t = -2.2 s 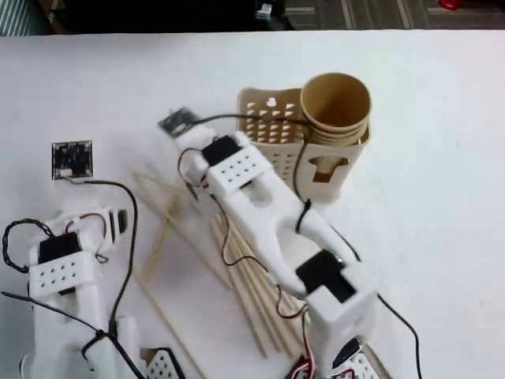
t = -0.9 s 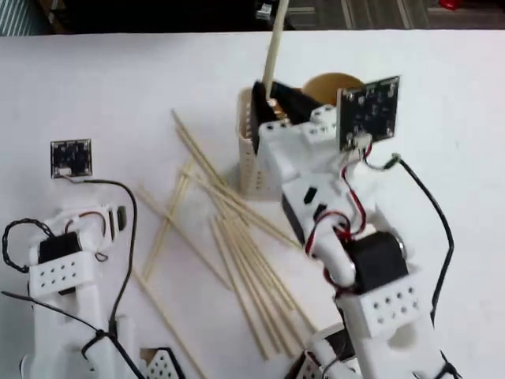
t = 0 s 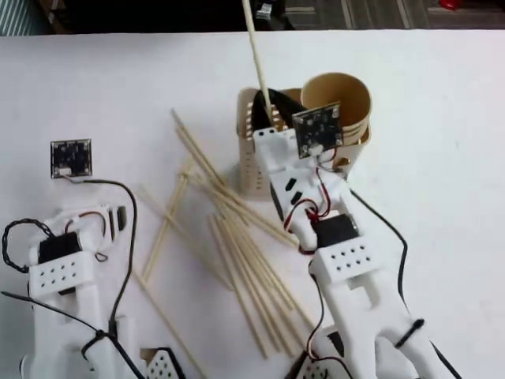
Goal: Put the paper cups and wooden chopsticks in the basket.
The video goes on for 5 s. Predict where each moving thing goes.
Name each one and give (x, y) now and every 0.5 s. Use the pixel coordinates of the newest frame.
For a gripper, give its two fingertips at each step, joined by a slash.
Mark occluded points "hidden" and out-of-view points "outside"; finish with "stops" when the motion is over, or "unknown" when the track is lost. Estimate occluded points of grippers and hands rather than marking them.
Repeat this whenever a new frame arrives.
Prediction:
wooden chopstick: (260, 79) (282, 59) (273, 39) (282, 61) (290, 81) (288, 94) (277, 109) (266, 125) (260, 131) stops
right gripper: (260, 92)/(268, 89) (273, 34)/(285, 33) (263, 0)/(274, 0) (275, 34)/(287, 34) (286, 66)/(297, 66) (283, 87)/(295, 87) (271, 112)/(289, 109) (260, 138)/(282, 132) (239, 184)/(260, 174) (220, 231)/(238, 216) (220, 244)/(238, 230)

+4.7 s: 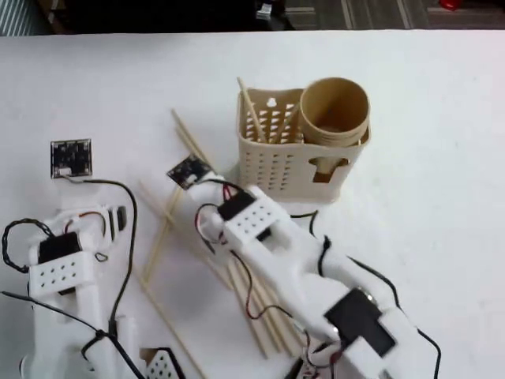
right gripper: (217, 241)/(235, 226) (223, 246)/(240, 233) (219, 253)/(235, 240) (223, 252)/(234, 242) (223, 247)/(230, 242) (219, 217)/(227, 211) (217, 242)/(232, 231) (221, 256)/(234, 245) (221, 250)/(230, 243) (216, 231)/(227, 222) (210, 243)/(226, 229)

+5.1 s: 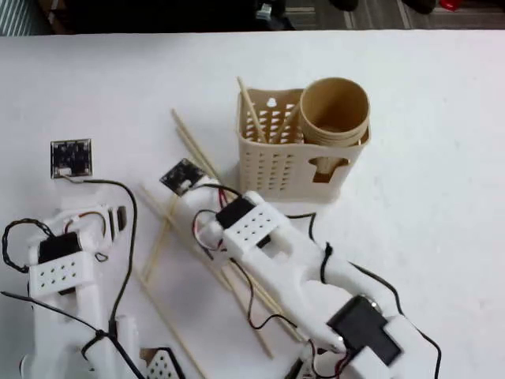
wooden chopstick: (238, 296) (240, 294) (246, 283) (242, 277) (227, 264) (200, 273) (197, 276) stops
wooden chopstick: (257, 284) (256, 284) (252, 281) (248, 276) (231, 266) (199, 276) (196, 281) stops
wooden chopstick: (260, 283) (259, 283) (254, 283) (248, 285) (241, 287) stops
wooden chopstick: (265, 284) (264, 284) (258, 283) (255, 284) stops
right gripper: (208, 245)/(226, 231) (209, 256)/(224, 244) (216, 246)/(223, 240) (214, 227)/(221, 221) (218, 190)/(226, 185) (247, 128)/(256, 124) (233, 188)/(241, 181) (211, 246)/(225, 234) (204, 252)/(221, 238) (204, 247)/(222, 233) (205, 242)/(222, 228)

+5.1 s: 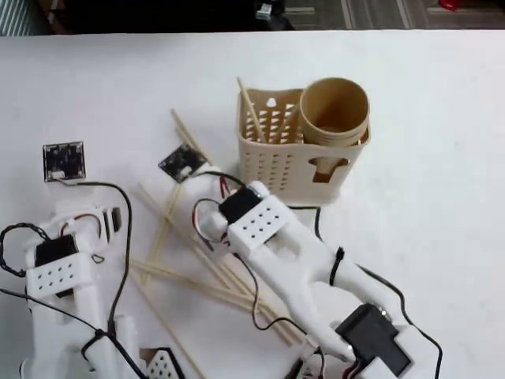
wooden chopstick: (197, 276) (196, 278) (194, 280) (192, 283) (191, 287) stops
wooden chopstick: (196, 281) (194, 283) (191, 285) (185, 290) (175, 298) stops
wooden chopstick: (251, 285) (251, 285) (250, 284) (249, 282) (249, 281) (245, 237) (261, 150) (285, 93) (289, 104) (288, 126) (288, 126)
wooden chopstick: (185, 237) (185, 237) (192, 230) (202, 226) (210, 225) (200, 221) (190, 221) stops
left gripper: (94, 235)/(106, 235) (94, 235)/(106, 235) (94, 235)/(106, 235) (94, 235)/(106, 235) (94, 235)/(106, 235) (94, 235)/(106, 235) (94, 235)/(106, 235) (94, 235)/(106, 235) (94, 235)/(106, 235) (92, 232)/(104, 232) (122, 199)/(151, 203)
right gripper: (205, 241)/(223, 227) (195, 259)/(213, 245) (203, 255)/(215, 245) (212, 247)/(219, 241) (215, 243)/(221, 238) (214, 196)/(223, 191) (250, 107)/(265, 104) (284, 37)/(302, 34) (278, 64)/(298, 58) (265, 176)/(274, 174) (283, 195)/(291, 193)

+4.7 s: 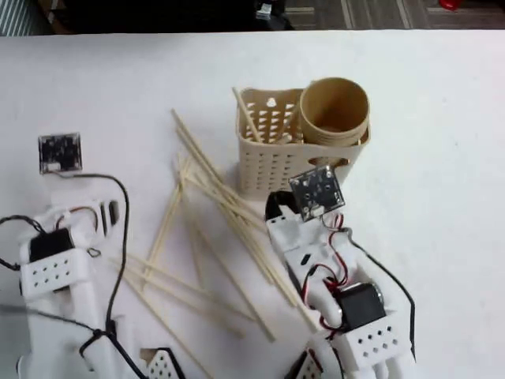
wooden chopstick: (191, 287) (191, 287) (189, 287) (178, 299) stops
wooden chopstick: (190, 221) (190, 221) (190, 221) (172, 221) (169, 215) (170, 209) (172, 205) stops
wooden chopstick: (166, 226) (166, 226) (166, 226) (161, 220) (158, 213) (154, 188) (149, 149) (170, 119) (215, 98) (259, 77) (284, 112)
left gripper: (90, 227)/(102, 227) (139, 184)/(176, 190) (155, 193)/(190, 199) (164, 188)/(182, 193) (164, 178)/(176, 182) (161, 151)/(170, 154) (157, 108)/(166, 111) (179, 79)/(188, 81) (225, 61)/(234, 64) (271, 44)/(280, 46) (277, 42)/(308, 57)
right gripper: (272, 194)/(280, 192) (288, 196)/(296, 194) (290, 197)/(297, 195) (290, 197)/(297, 195) (290, 197)/(297, 195) (289, 197)/(297, 196) (289, 198)/(297, 197) (283, 208)/(290, 206) (271, 226)/(279, 222) (259, 243)/(267, 237) (253, 253)/(260, 246)

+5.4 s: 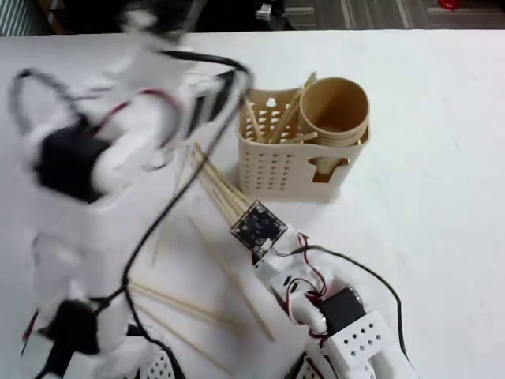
wooden chopstick: (208, 163) (208, 163) (208, 163) (208, 163) (208, 163) (212, 173) (213, 180) (198, 196) (193, 200) stops
left gripper: (193, 67)/(233, 75) (83, 138)/(133, 141) (81, 168)/(124, 163) (79, 197)/(115, 186) (65, 202)/(100, 189) stops
right gripper: (253, 253)/(260, 246) (252, 250)/(260, 244) (231, 238)/(240, 229) (209, 225)/(221, 215) (178, 191)/(195, 178) (185, 184)/(202, 169) (191, 185)/(204, 173) (189, 186)/(197, 179) (178, 172)/(185, 166) (179, 146)/(186, 140) (181, 131)/(189, 125)

